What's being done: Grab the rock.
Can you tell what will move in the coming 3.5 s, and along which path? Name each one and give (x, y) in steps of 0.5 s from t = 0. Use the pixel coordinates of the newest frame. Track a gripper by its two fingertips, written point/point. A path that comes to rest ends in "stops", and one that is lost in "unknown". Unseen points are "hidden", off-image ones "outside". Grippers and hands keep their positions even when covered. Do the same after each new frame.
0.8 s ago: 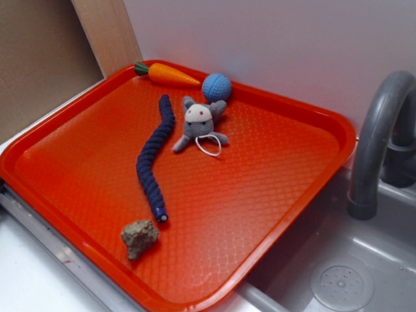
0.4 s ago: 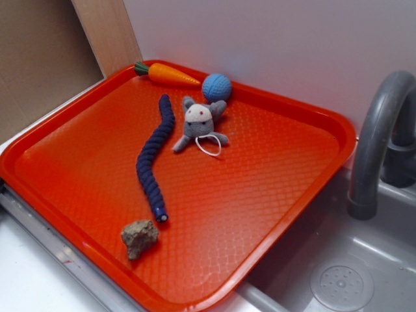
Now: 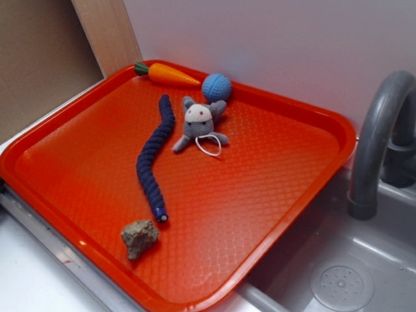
robot's right gripper: outside (38, 50)/(54, 49) (92, 133)/(112, 143) (109, 176)/(133, 200) (124, 213)/(148, 244) (137, 241)/(157, 278) (131, 235)/(147, 261) (63, 120)/(84, 126)

